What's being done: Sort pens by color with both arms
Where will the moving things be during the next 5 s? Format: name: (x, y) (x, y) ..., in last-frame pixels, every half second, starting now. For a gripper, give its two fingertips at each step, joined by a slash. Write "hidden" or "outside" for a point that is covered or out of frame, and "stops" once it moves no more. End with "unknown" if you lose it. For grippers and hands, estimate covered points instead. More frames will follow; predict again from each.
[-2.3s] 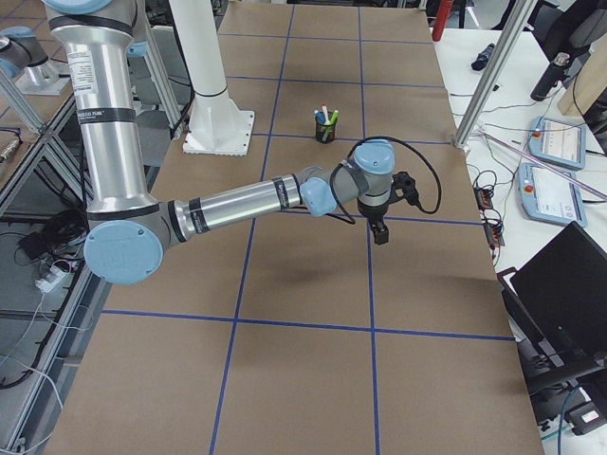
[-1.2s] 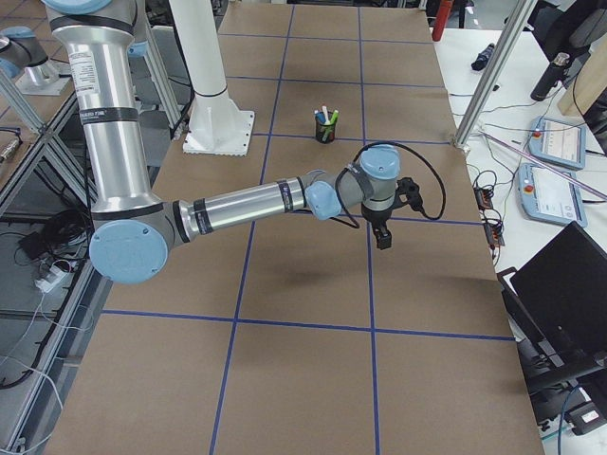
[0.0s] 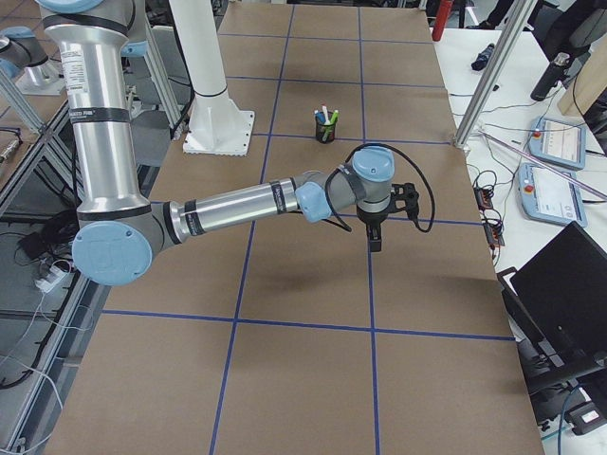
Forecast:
robot's right gripper: (371, 219)/(375, 248) (364, 222)/(367, 251) (356, 195)/(359, 222) (343, 134)/(342, 159) (327, 98)/(323, 120) (315, 94)/(313, 112) (311, 101)/(314, 114) (311, 107)/(314, 118) (312, 109)/(316, 118) (314, 110)/(318, 120) (317, 112)/(319, 117)

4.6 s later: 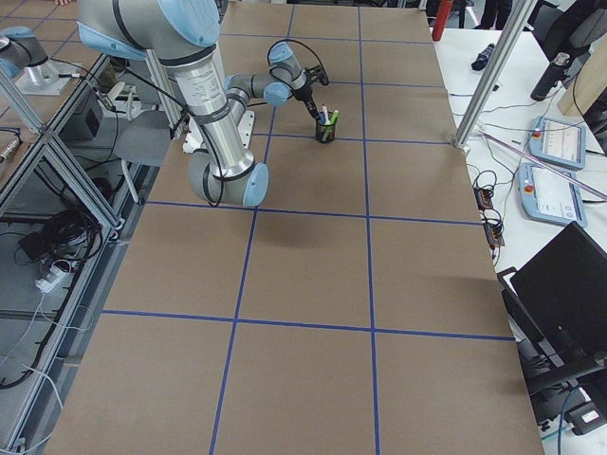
blue marker pen: (324, 124) (325, 123) (325, 121) (325, 107) (348, 116) (379, 133) (410, 151) (409, 158) (408, 165) (407, 172) (407, 172)
robot's left gripper: outside/(335, 5) outside/(335, 5) outside/(335, 5) outside/(335, 5) outside/(337, 4) outside/(342, 6) (346, 8)/(345, 15) (348, 16)/(349, 23) (346, 29)/(348, 34) (337, 50)/(343, 56) (321, 75)/(329, 81)
robot's right gripper: (315, 110)/(319, 120) (317, 113)/(319, 117) (321, 108)/(323, 111) (319, 93)/(321, 96) (333, 90)/(335, 94) (370, 111)/(370, 114) (402, 143)/(403, 146) (408, 155)/(409, 158) (405, 156)/(406, 165) (396, 149)/(400, 167) (402, 162)/(404, 183)

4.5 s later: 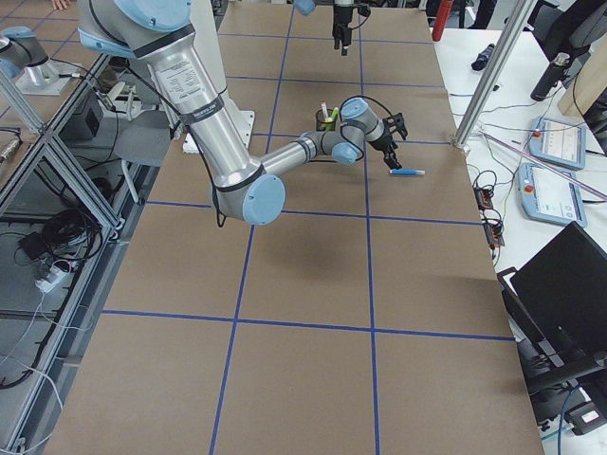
white marker with red cap: (326, 118) (326, 118) (326, 118) (326, 118) (326, 118) (326, 118) (332, 114) (352, 100) (372, 86) hidden hidden
robot's left gripper: (337, 50)/(343, 55) (321, 75)/(329, 81) (316, 94)/(322, 99) (317, 101)/(322, 104) (321, 104)/(325, 108) (323, 107)/(325, 109) (323, 101)/(324, 102) (328, 76)/(330, 77) (359, 69)/(360, 70) (393, 92)/(396, 93) (406, 117)/(408, 118)
robot's right gripper: (396, 149)/(400, 167) (402, 161)/(404, 183) (404, 167)/(406, 189) (405, 169)/(407, 192) (406, 172)/(408, 195) (405, 174)/(408, 196) (405, 175)/(408, 197) (406, 174)/(409, 196) (413, 173)/(416, 197) (422, 177)/(422, 203) (423, 178)/(421, 205)

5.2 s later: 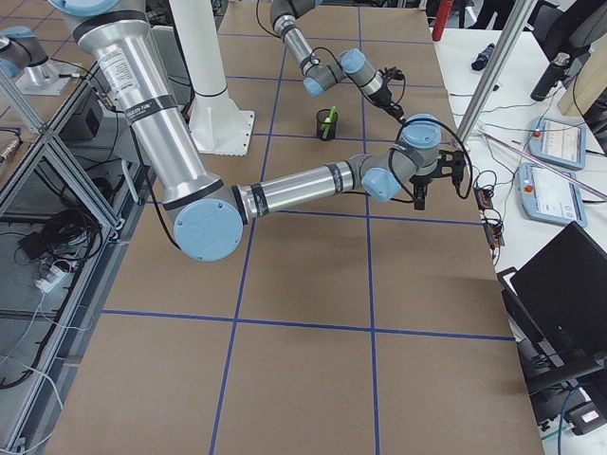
robot's left gripper: (402, 123)/(404, 124) (394, 131)/(396, 132) (387, 125)/(395, 131) (389, 90)/(396, 97) (385, 48)/(389, 53) (377, 32)/(378, 37) (372, 29)/(373, 34) stops
robot's right gripper: (422, 179)/(420, 206) (420, 180)/(418, 207) (419, 176)/(417, 202) (409, 143)/(406, 166) (382, 108)/(382, 127) (353, 89)/(358, 103) (335, 94)/(346, 102) (330, 99)/(340, 104) (329, 106)/(338, 110) stops

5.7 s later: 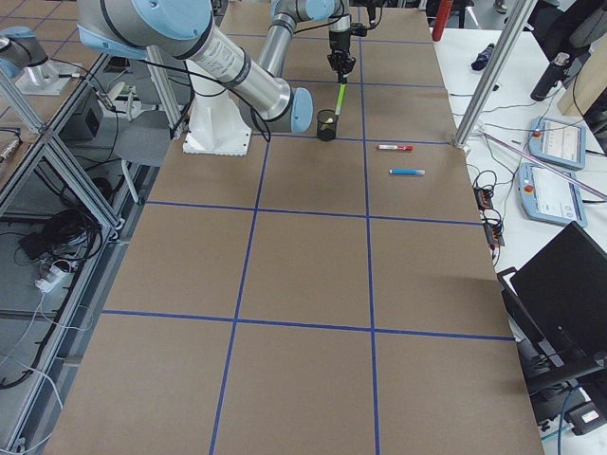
green highlighter pen: (340, 99) (373, 87) (391, 99) (408, 114) (407, 121) (401, 125) (394, 133) hidden hidden hidden hidden
robot's left gripper: (371, 26)/(372, 31) (371, 26)/(372, 31) (370, 25)/(371, 30) (369, 24)/(370, 29) (369, 24)/(370, 29) (369, 24)/(370, 29) (369, 24)/(370, 29) (368, 31)/(372, 35) (364, 52)/(370, 58) (351, 69)/(358, 80) (334, 86)/(344, 99)
robot's right gripper: (341, 84)/(344, 85) (369, 71)/(371, 72) (400, 87)/(401, 89) (408, 104)/(409, 106) (401, 113)/(402, 115) (396, 114)/(397, 117) (389, 107)/(392, 119) (388, 110)/(392, 125) (395, 134)/(399, 154) (396, 163)/(396, 187) (395, 174)/(394, 199)

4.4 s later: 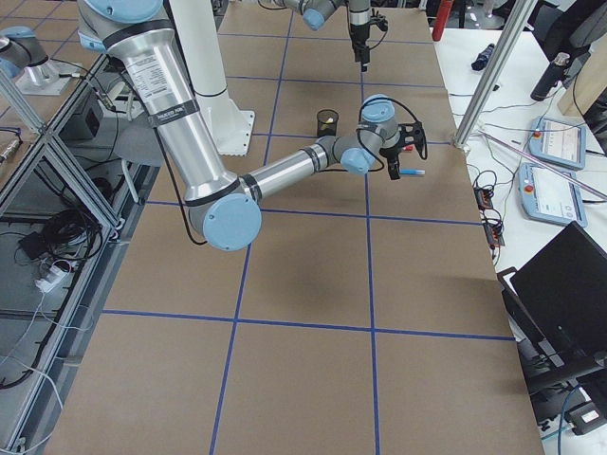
yellow highlighter pen: (327, 127) (327, 127) (327, 127) (327, 127) (327, 127) (327, 127) (327, 126) (333, 113) (345, 87) (370, 75) (398, 75)
robot's left gripper: (356, 65)/(362, 74) (337, 80)/(347, 92) (331, 102)/(342, 117) (332, 104)/(338, 121) (327, 111)/(332, 126) (327, 115)/(331, 125) (328, 118)/(329, 122) (333, 109)/(334, 113) (343, 78)/(345, 82) (364, 56)/(366, 58) (399, 65)/(400, 67)
robot's right gripper: (396, 156)/(397, 179) (395, 172)/(394, 197) (396, 178)/(394, 202) (396, 179)/(394, 203) (396, 179)/(394, 203) (396, 179)/(394, 203) (396, 179)/(394, 203) (396, 178)/(394, 203) (396, 177)/(394, 201) (400, 171)/(399, 196) (404, 169)/(403, 194)

